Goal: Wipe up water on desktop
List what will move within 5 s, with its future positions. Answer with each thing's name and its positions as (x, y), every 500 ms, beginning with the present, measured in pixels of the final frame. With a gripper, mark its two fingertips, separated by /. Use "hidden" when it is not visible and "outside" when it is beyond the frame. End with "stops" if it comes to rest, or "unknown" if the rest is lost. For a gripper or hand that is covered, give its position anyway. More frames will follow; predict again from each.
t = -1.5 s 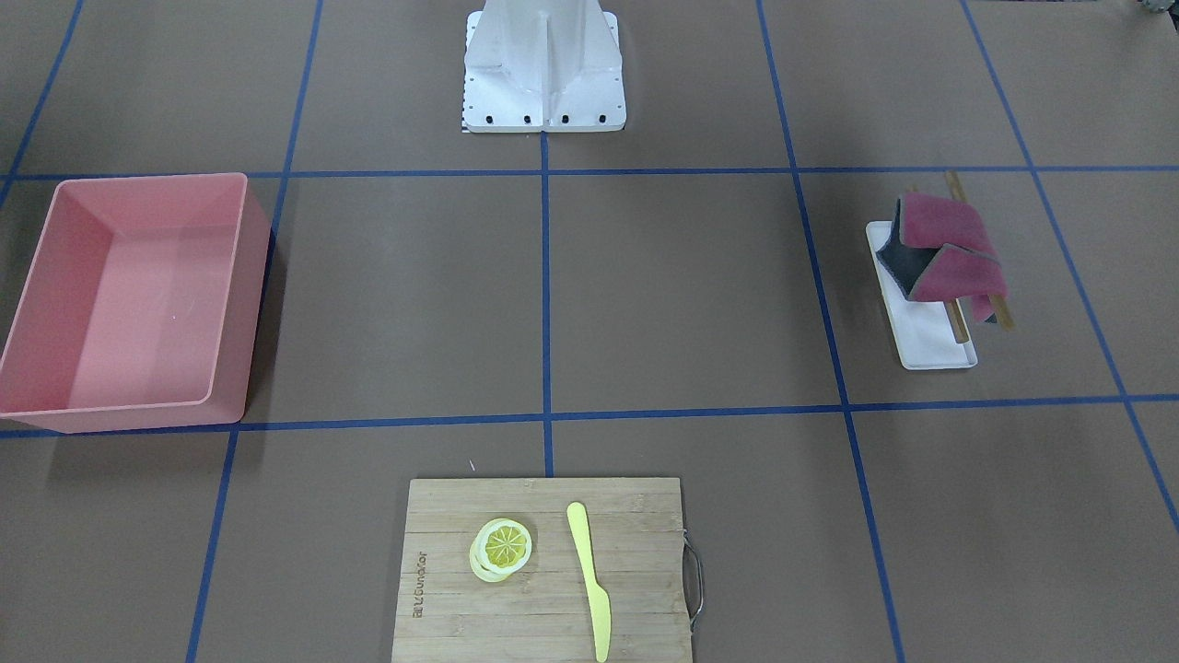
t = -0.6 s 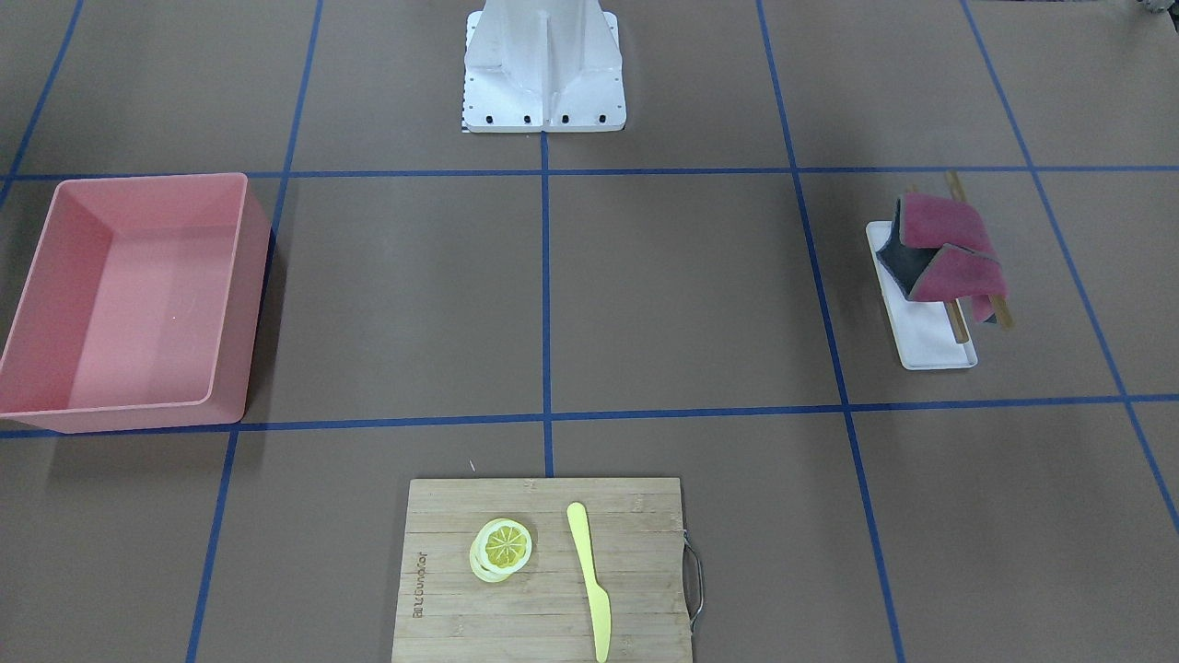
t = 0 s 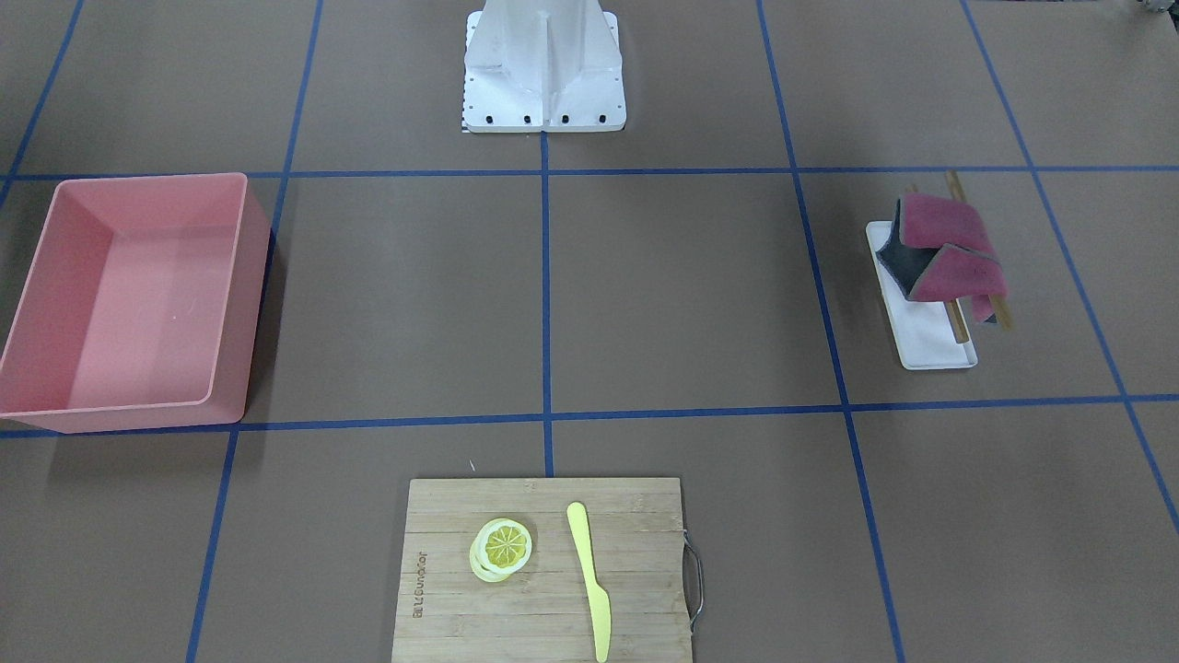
pink and grey cloth: (943, 254) (943, 254) (943, 254) (943, 254) (943, 254) (943, 254) (943, 254) (960, 251) (999, 241) (997, 255) (971, 281)
robot's left gripper: outside outside outside (1104, 265)/(1062, 262) (1047, 263)/(1008, 262) (1010, 262)/(976, 260) (992, 263)/(982, 262) (988, 256)/(987, 256) (1046, 232)/(1045, 231) (1066, 236)/(1065, 236) (1008, 271)/(1007, 271)

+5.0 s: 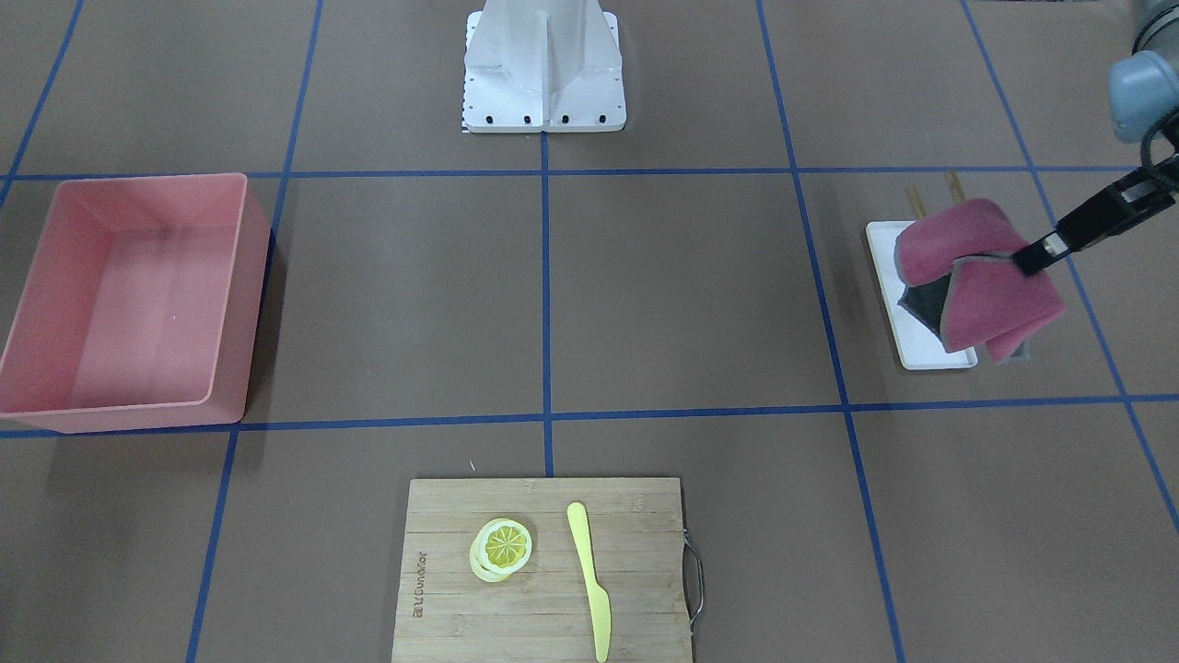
pink and grey cloth: (976, 280) (852, 301) (728, 322) (631, 301) (542, 269) (476, 248) (468, 253) (462, 256) stops
robot's left gripper: (1015, 269)/(1014, 269) (844, 312)/(843, 313) (752, 319)/(750, 320) (652, 291)/(650, 292) (549, 258)/(547, 258) (490, 235)/(488, 235) (473, 224)/(471, 224) stops
robot's right gripper: outside (18, 314)/outside (160, 254)/(78, 330) (313, 210)/(252, 291) (367, 213)/(309, 290) (423, 202)/(372, 275) (448, 188)/(403, 259) (462, 196)/(421, 260) (463, 199)/(425, 258) (452, 224)/(436, 249) (437, 240)/(437, 241)

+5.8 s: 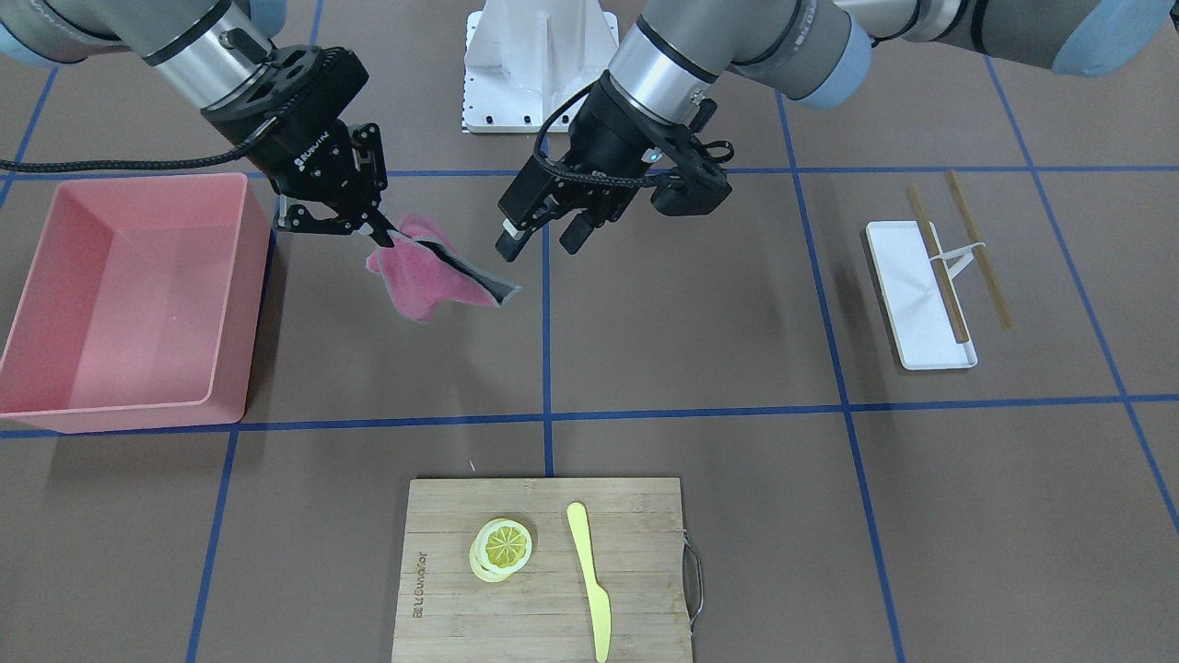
pink and grey cloth: (431, 273) (366, 305) (344, 324) (333, 336) (353, 322) (373, 308) (428, 240) (479, 182) (483, 218) (447, 273) (411, 327)
robot's left gripper: (561, 251)/(505, 256) (659, 286)/(601, 288) (784, 290)/(712, 296) (883, 291)/(809, 303) (939, 316)/(868, 336) (973, 324)/(902, 346) (993, 322)/(920, 343) (996, 322)/(924, 343) (994, 326)/(923, 347) stops
robot's right gripper: (396, 243)/(395, 244) (291, 290)/(290, 291) (277, 318)/(276, 319) (305, 310)/(304, 311) (344, 290)/(343, 291) (387, 262)/(386, 263) (439, 208)/(439, 208) (473, 138)/(472, 139) (450, 213)/(449, 214) (377, 307)/(377, 308) (313, 359)/(312, 359)

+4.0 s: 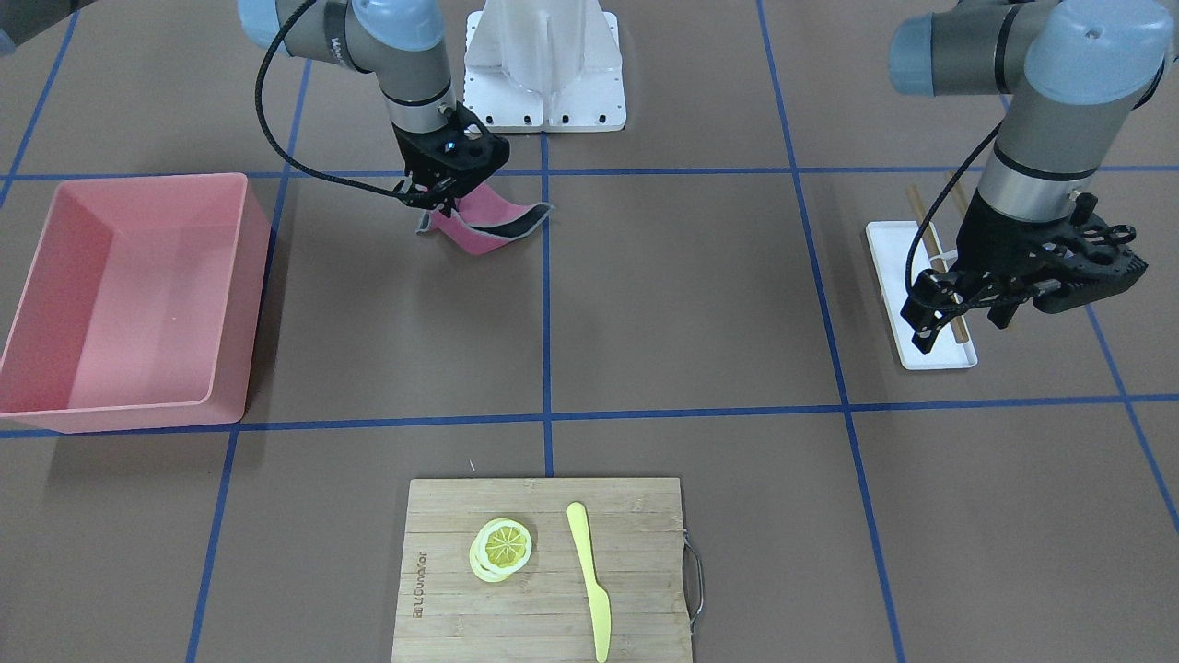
pink and grey cloth: (483, 219) (447, 274) (411, 328) (386, 361) (399, 325) (433, 303) (467, 281) (440, 299) (379, 340) (305, 346) (225, 337)
robot's left gripper: (994, 326)/(923, 347) (993, 332)/(923, 354) (994, 333)/(925, 356) (1054, 320)/(981, 337) outside/(1154, 300) outside stops
robot's right gripper: (449, 215)/(448, 216) (376, 309)/(375, 310) (313, 359)/(312, 360) (355, 335)/(354, 335) (425, 270)/(424, 271) (481, 183)/(481, 184) (455, 227)/(454, 227) (370, 310)/(369, 310) (311, 354)/(310, 354) (282, 376)/(281, 377) (241, 363)/(240, 364)

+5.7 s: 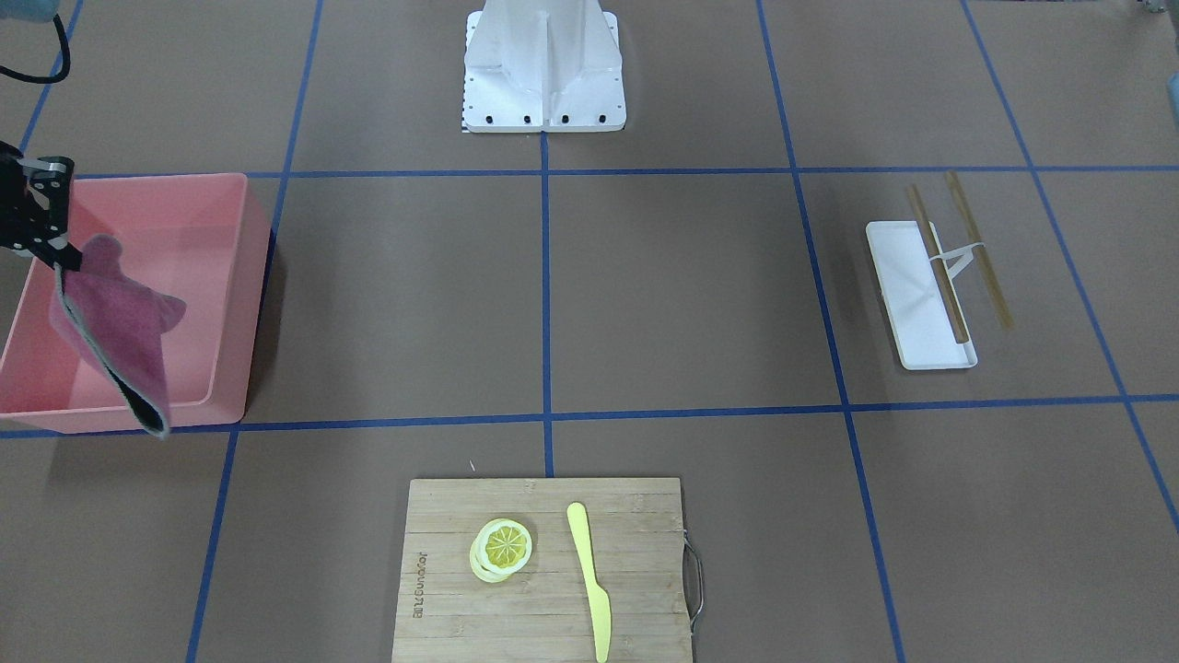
pink and grey cloth: (118, 326) (139, 331) (159, 336) (169, 339) stops
robot's right gripper: (81, 271)/(79, 272) (20, 234)/(19, 234) (45, 233)/outside (37, 256)/outside outside outside outside outside stops

